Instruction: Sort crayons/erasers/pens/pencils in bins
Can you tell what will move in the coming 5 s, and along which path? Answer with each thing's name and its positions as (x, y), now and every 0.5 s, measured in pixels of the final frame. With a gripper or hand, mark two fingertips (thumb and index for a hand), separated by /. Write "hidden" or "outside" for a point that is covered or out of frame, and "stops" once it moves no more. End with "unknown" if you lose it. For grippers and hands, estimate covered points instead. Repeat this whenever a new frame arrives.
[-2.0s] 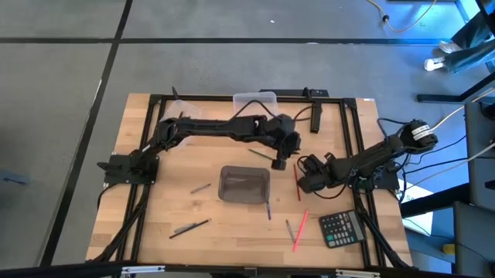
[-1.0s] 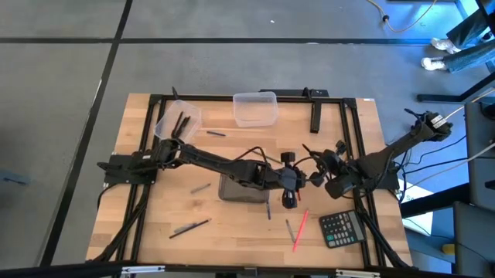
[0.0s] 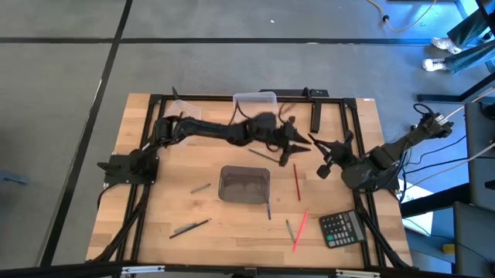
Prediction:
black pen: (313, 140) (313, 136) (310, 136) (306, 135) (302, 128) hidden hidden hidden hidden (172, 133) (170, 132)
robot's left gripper: (312, 145)/(311, 151) (312, 131)/(312, 137) (311, 131)/(309, 138) (310, 137)/(309, 140) (306, 129)/(306, 130) (276, 109)/(277, 110) (252, 118)/(252, 119) (224, 105)/(225, 106) (189, 112)/(190, 113) (176, 125)/(178, 126) (180, 122)/(183, 124)
robot's right gripper: (315, 143)/(316, 141) (316, 139)/(317, 137) (311, 140)/(312, 138) (308, 140)/(309, 138) (312, 135)/(316, 130) (315, 136)/(320, 129) stops

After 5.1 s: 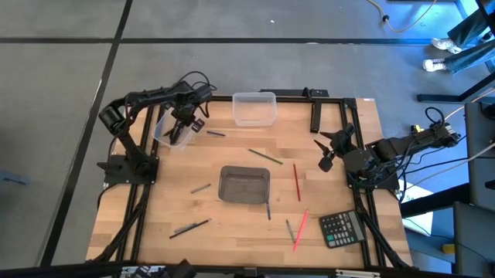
robot's left gripper: (181, 121)/(184, 124) (200, 106)/(203, 109) (247, 112)/(249, 116) (268, 141)/(268, 146) (276, 159)/(276, 163) (268, 153)/(268, 156) (269, 162)/(268, 166) (279, 146)/(278, 150) (267, 147)/(266, 151) (259, 152)/(258, 156) (255, 153)/(254, 156)

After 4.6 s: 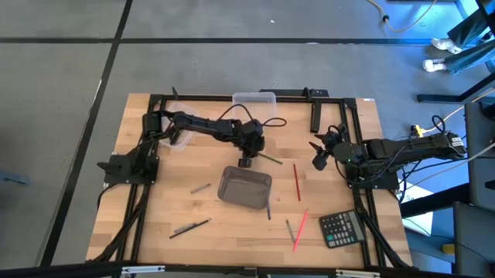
green pencil: (265, 156) (265, 156) (266, 153) (267, 138) (264, 111) (262, 108) (259, 106) (255, 104) (253, 103) (254, 110) hidden
robot's left gripper: (259, 152)/(258, 156) (255, 153)/(254, 156) (255, 153)/(255, 153) (259, 139)/(259, 139) (254, 107)/(254, 108) (246, 103)/(247, 103) (251, 108)/(251, 108) (245, 106)/(245, 107) (245, 105)/(245, 106) (246, 104)/(247, 107) (280, 118)/(280, 121)

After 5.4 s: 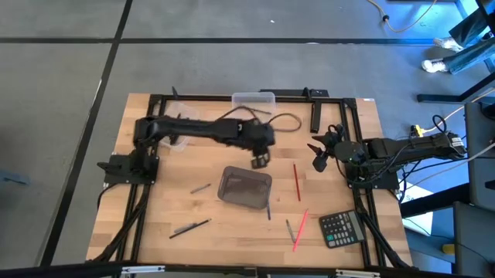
black pencil: (190, 229) (190, 229) (190, 229) (190, 229) (190, 229) (190, 229) (190, 229) hidden hidden hidden (252, 109)
robot's left gripper: (266, 143)/(267, 146) (223, 148)/(225, 151) (201, 204)/(202, 207) (203, 219)/(205, 222) (204, 222)/(205, 225) (205, 222)/(205, 223) (205, 222)/(205, 222) (214, 206)/(214, 206) (246, 158)/(246, 158) (274, 98)/(274, 99) (260, 101)/(260, 102)

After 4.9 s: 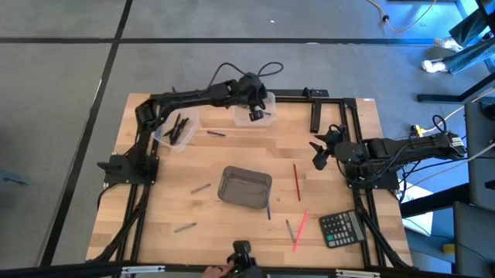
black pencil: (252, 107) (253, 116) (253, 120) stops
robot's left gripper: (263, 98)/(263, 98) (260, 104)/(260, 104) (275, 111)/(276, 114) (299, 156)/(300, 160) (305, 175)/(304, 177) (298, 176)/(296, 178) (299, 174)/(296, 178) (299, 172)/(295, 178) (295, 166)/(292, 171) (289, 160)/(286, 166) (285, 162)/(283, 166)

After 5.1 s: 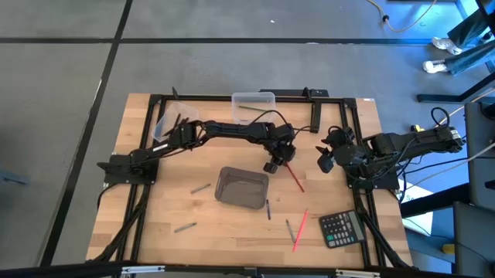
red pencil: (294, 176) (298, 169) (288, 143) (275, 119) (252, 101) (254, 109) stops
human hand: outside outside outside outside (195, 271)/(199, 259) (201, 273)/(205, 262) (217, 275)/(221, 264) (232, 276)/(237, 265) outside outside outside
robot's left gripper: (285, 162)/(283, 166) (284, 164)/(284, 164) (283, 145)/(283, 145) (261, 111)/(261, 111) (238, 101)/(238, 101) (245, 112)/(245, 112) (246, 108)/(246, 112) (274, 135)/(273, 140) (306, 193)/(303, 198) (312, 226)/(311, 231) (307, 222)/(307, 228)
robot's right gripper: (316, 147)/(322, 142) (316, 147)/(322, 141) (319, 140)/(325, 135) (322, 140)/(328, 135) (325, 142)/(332, 137) (324, 143)/(330, 138) (323, 144)/(330, 139) (323, 145)/(329, 140) (319, 144)/(325, 139) (318, 147)/(324, 142) (318, 151)/(323, 146)

